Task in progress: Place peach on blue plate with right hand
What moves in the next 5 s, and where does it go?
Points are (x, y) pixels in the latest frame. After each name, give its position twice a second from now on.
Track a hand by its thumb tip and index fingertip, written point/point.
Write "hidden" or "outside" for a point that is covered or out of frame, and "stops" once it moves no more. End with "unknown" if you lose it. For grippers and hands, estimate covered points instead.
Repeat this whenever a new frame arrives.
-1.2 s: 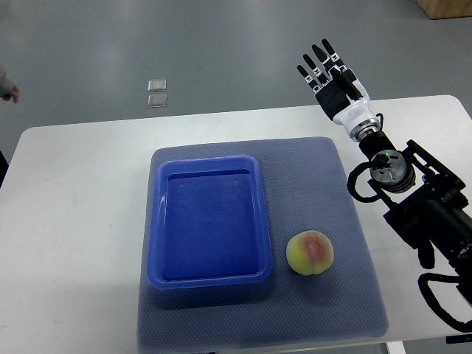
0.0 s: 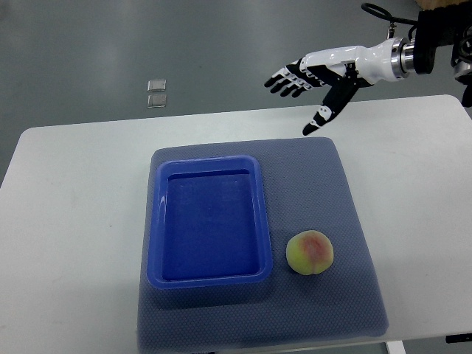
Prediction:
yellow-red peach: (310, 253) (310, 253) (310, 253) (310, 253) (310, 253) (312, 240) (312, 209) (300, 144) (248, 117) (214, 158) (194, 193)
black and white five-fingered robot hand: (305, 133)/(266, 85) (320, 179)/(277, 136) (335, 225)/(287, 187) (330, 251)/(287, 211) (325, 272)/(286, 230) (321, 260)/(286, 223) (318, 230)/(288, 199) (305, 167)/(273, 135) (256, 140)/(221, 109) (222, 179)/(191, 148) (198, 209)/(171, 176)

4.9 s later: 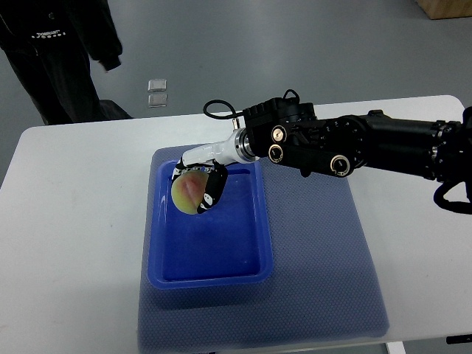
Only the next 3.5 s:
yellow-red peach: (192, 192) (201, 198) (209, 203) (215, 206) stops
black and white five-fingered robot hand: (200, 211)/(173, 179) (192, 201)/(163, 164) (184, 192)/(153, 149) (240, 135)/(213, 100) (391, 8)/(378, 0) (387, 41)/(375, 27) (382, 75)/(372, 54) (380, 94)/(370, 70)

